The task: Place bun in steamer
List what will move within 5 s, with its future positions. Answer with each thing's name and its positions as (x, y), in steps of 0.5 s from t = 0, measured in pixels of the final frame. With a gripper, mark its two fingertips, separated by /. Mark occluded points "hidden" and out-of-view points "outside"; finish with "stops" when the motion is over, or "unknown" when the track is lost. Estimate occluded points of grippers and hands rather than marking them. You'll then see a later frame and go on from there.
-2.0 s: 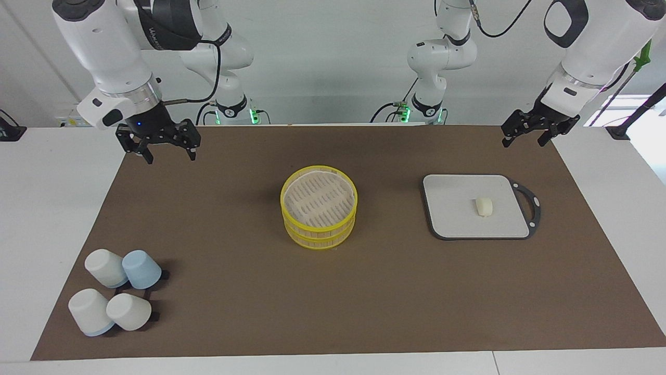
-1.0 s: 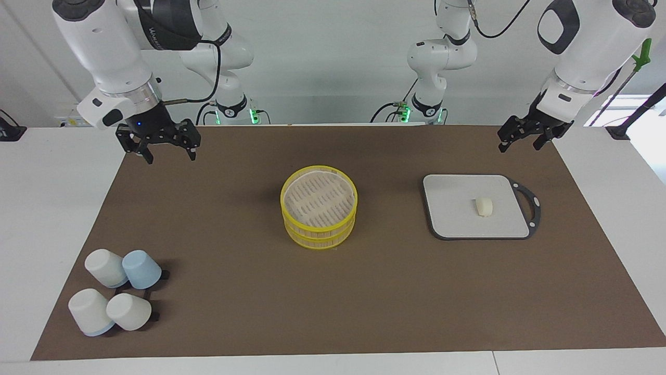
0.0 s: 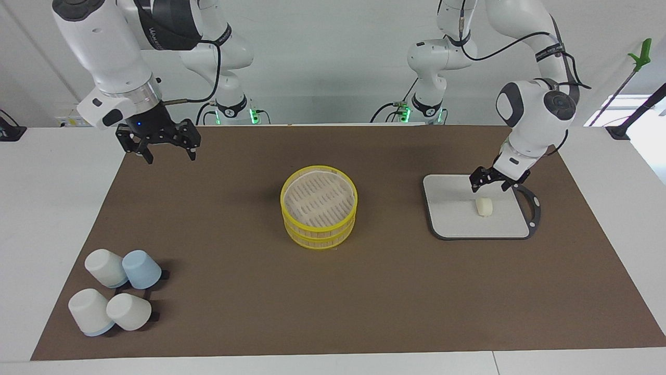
small white bun: (484, 206) (484, 207) (484, 208) (485, 208) (490, 204) (493, 189) (494, 183) (492, 182) (482, 181) (419, 173) (361, 191)
yellow-rimmed bamboo steamer lid: (318, 201) (318, 201) (318, 201) (318, 201) (318, 201) (318, 201) (319, 201) (319, 199) (306, 197) (189, 218) (154, 222)
robot's left gripper: (477, 197)/(504, 196) (475, 203)/(502, 203) (474, 206)/(500, 206) (479, 208)/(491, 207) (486, 201)/(494, 200) (486, 185)/(493, 184) (486, 183)/(494, 181) (485, 182)/(493, 180) (469, 180)/(477, 178) (411, 173)/(419, 169) (334, 202)/(343, 198)
robot's right gripper: (152, 161)/(191, 158) (156, 163)/(194, 161) (256, 175)/(292, 176) (322, 173)/(354, 177) (353, 182)/(382, 184) (349, 189)/(377, 189) (347, 191)/(373, 192) (354, 195)/(360, 195) (332, 193)/(335, 193) (234, 204)/(238, 203) (208, 204)/(212, 203)

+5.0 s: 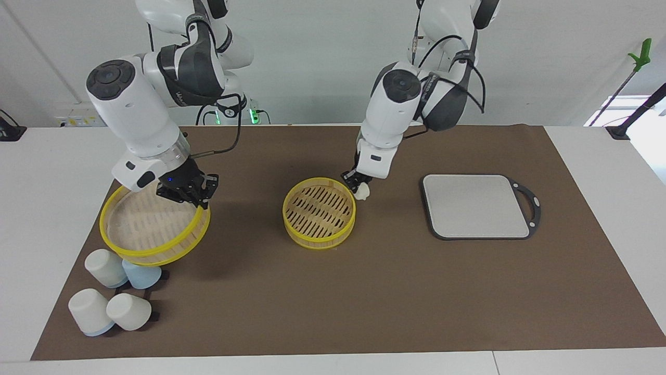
small white bun: (361, 191) (329, 204) (319, 206) (319, 205) (317, 203) (316, 202) hidden hidden hidden hidden hidden
yellow-rimmed bamboo steamer lid: (154, 222) (169, 217) (178, 214) (191, 209) (200, 205) (242, 193) (282, 187) (306, 195) (314, 200) (316, 202) (318, 203)
robot's left gripper: (335, 202)/(343, 198) (317, 208)/(326, 205) (309, 206)/(319, 202) (306, 206)/(329, 193) (369, 190)/(393, 172) (483, 171)/(508, 157) (517, 146)/(546, 137) (515, 136)/(545, 129) (512, 135)/(544, 130) (517, 139)/(549, 135) (508, 142)/(542, 139)
robot's right gripper: (208, 204)/(212, 203) (217, 199)/(220, 198) (223, 197)/(226, 197) (237, 196)/(240, 195) (239, 197)/(242, 196) (282, 188)/(285, 188) (321, 187)/(324, 188) (344, 199)/(347, 200) (352, 206)/(355, 206) (355, 206)/(358, 207) (357, 207)/(360, 207)

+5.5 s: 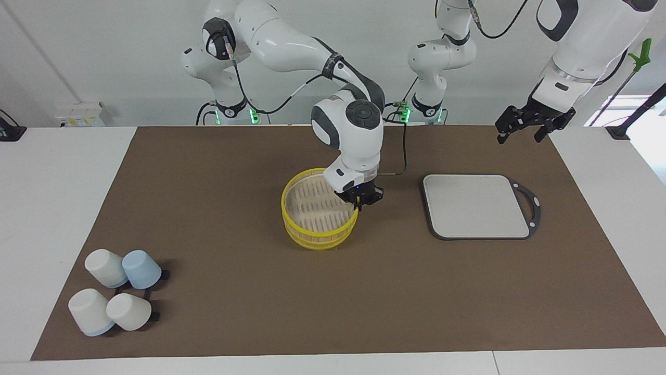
robot's right gripper: (356, 210)/(359, 210) (358, 208)/(361, 208) (358, 206)/(361, 207) (349, 206)/(352, 206) (351, 204)/(353, 205) (352, 204)/(355, 205) (353, 204)/(356, 205) (347, 203)/(361, 205) (279, 183)/(315, 180) (171, 164)/(210, 161) (129, 159)/(165, 160)

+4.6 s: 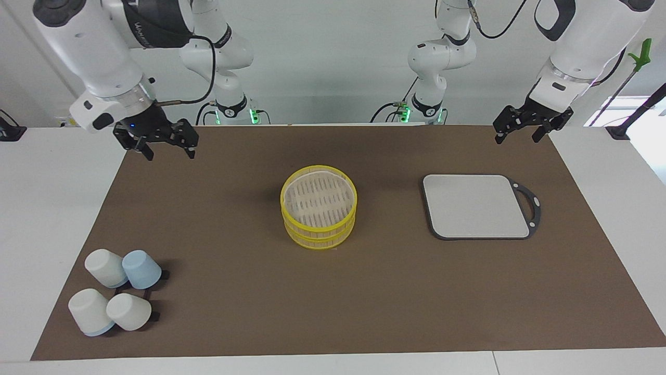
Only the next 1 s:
robot's right gripper: (158, 159)/(197, 158) (128, 160)/(164, 160) (119, 161)/(156, 161)

